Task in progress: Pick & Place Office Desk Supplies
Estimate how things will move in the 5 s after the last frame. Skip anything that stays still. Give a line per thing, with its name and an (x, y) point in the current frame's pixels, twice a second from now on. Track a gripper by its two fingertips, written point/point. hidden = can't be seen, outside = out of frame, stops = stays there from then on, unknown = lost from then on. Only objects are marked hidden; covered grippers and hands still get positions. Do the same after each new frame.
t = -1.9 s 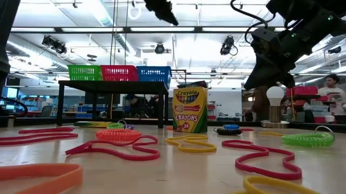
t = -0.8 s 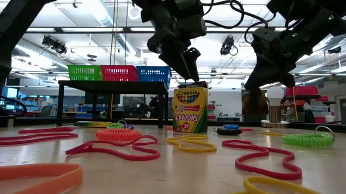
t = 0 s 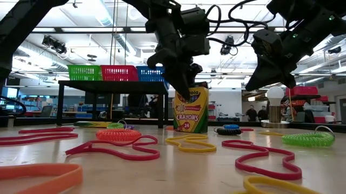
yellow Crayola crayon box: (191, 108) (190, 97) (182, 39) (158, 41) (158, 55) (157, 64) (155, 70) (156, 71) (157, 73) stops
robot's left gripper: (194, 98)/(189, 98) (191, 84)/(187, 84) (182, 26)/(181, 24) (158, 35)/(157, 34) (158, 51)/(157, 50) (156, 60)/(155, 59) (155, 65)/(155, 64) (157, 65)/(156, 64) (157, 65)/(156, 64) (156, 53)/(156, 52) (155, 23)/(155, 22)

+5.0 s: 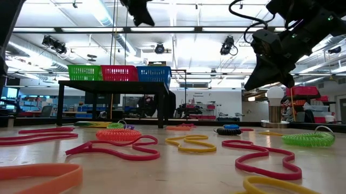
green coil keychain: (308, 139) (308, 139) (308, 139) (308, 139) (308, 139) (308, 139) (308, 139) (308, 139) (293, 129) (279, 119) (236, 82)
robot's left gripper: (155, 23)/(155, 22) (161, 21)/(162, 20) (151, 10)/(151, 10) (162, 25)/(162, 24) (161, 30)/(161, 30) (151, 38)/(151, 38) (138, 58)/(138, 57) (138, 77)/(138, 77) (139, 78)/(139, 77) (140, 76)/(140, 76) (160, 46)/(161, 38)
robot's right gripper: (245, 88)/(246, 89) (244, 88)/(245, 89) (244, 88)/(244, 88) (246, 90)/(246, 90) (265, 94)/(265, 94) (277, 92)/(280, 96) (302, 117)/(300, 118) (280, 105)/(289, 108) (298, 134)/(291, 133) (295, 142)/(294, 142) (221, 73)/(221, 74)

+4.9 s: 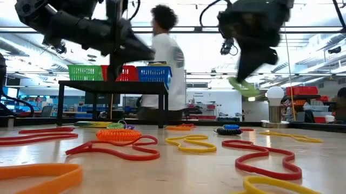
green coil keychain: (244, 87) (206, 62) (183, 47) (155, 38) hidden hidden hidden hidden hidden hidden hidden
robot's left gripper: (155, 56)/(156, 50) (176, 49)/(182, 32) (182, 49)/(186, 42) (157, 36)/(157, 35) (124, 54)/(125, 53) (122, 66)/(128, 62) (129, 35)/(130, 34) (126, 55)/(127, 54) (95, 63)/(95, 63) (58, 104)/(65, 102) (55, 119)/(66, 120)
robot's right gripper: (234, 82)/(234, 82) (194, 51)/(195, 51) (186, 41)/(187, 42) (182, 35)/(187, 42) (183, 36)/(183, 37) (183, 36)/(184, 37) (196, 52)/(196, 52) (202, 72)/(202, 73) (219, 80)/(219, 80) (241, 80)/(241, 80) (242, 77)/(242, 77)

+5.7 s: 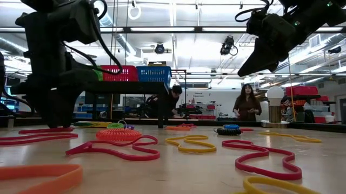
red rubber band: (48, 130) (46, 129) (65, 102) (81, 72) (95, 41) (95, 60) (95, 72) hidden hidden hidden hidden
robot's left gripper: (54, 129)/(67, 128) (57, 132)/(64, 132) (71, 114)/(71, 114) (98, 44)/(98, 44) (100, 32)/(100, 32) (100, 47)/(100, 47) (97, 69)/(98, 69) (92, 67)/(96, 66) (92, 50)/(95, 49) (105, 26)/(105, 26) (123, 36)/(124, 36)
robot's right gripper: (239, 74)/(239, 75) (238, 73)/(238, 73) (235, 72)/(235, 72) (234, 71)/(234, 71) (233, 71)/(233, 71) (233, 71)/(233, 71) (233, 71)/(233, 71) (233, 71)/(233, 71) (233, 71)/(233, 71) (233, 71)/(233, 71) (233, 65)/(233, 65)

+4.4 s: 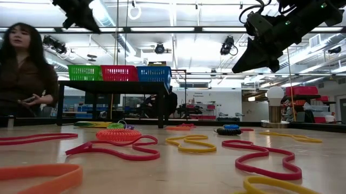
red rubber band: (263, 158) (263, 158) (263, 158) (263, 158) (263, 158) (264, 158) (267, 156) (259, 154) (238, 123) (172, 63) (149, 49)
robot's left gripper: (102, 32)/(102, 32) (121, 32)/(121, 32) (121, 54)/(121, 54) (122, 55)/(122, 55) (122, 60)/(122, 60) (122, 60)/(122, 60) (122, 61)/(122, 60) (122, 61)/(122, 60) (122, 60)/(122, 60) (126, 33)/(123, 24) (143, 31)/(138, 17)
robot's right gripper: (233, 71)/(233, 71) (232, 67)/(232, 68) (254, 60)/(254, 61) (282, 72)/(282, 75) (263, 100)/(272, 106) (256, 142)/(277, 144) (263, 151)/(274, 152) (236, 134)/(237, 134) (221, 84)/(221, 84) (168, 18)/(168, 18) (143, 3)/(143, 3)

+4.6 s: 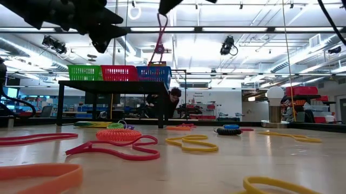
red rubber band: (157, 50) (147, 49) (136, 48) (124, 48) (105, 54) (95, 60) (93, 63) (91, 67) (92, 67) (94, 64) hidden
robot's left gripper: (127, 32)/(122, 21) (145, 30)/(141, 18) (142, 17)/(142, 17) (127, 28)/(127, 28) (103, 28)/(103, 28) (94, 48)/(94, 48) (90, 50)/(90, 50) (88, 52)/(88, 52) (87, 58)/(88, 58) (89, 53)/(93, 55) (86, 50)/(91, 53)
robot's right gripper: (163, 14)/(163, 14) (142, 2)/(142, 2) outside (162, 13)/(167, 17) (169, 20)/(169, 20) (172, 18)/(172, 18) (173, 20)/(173, 20) (173, 22)/(173, 22) (172, 23)/(172, 23) (173, 25)/(173, 25) (175, 19)/(175, 19)

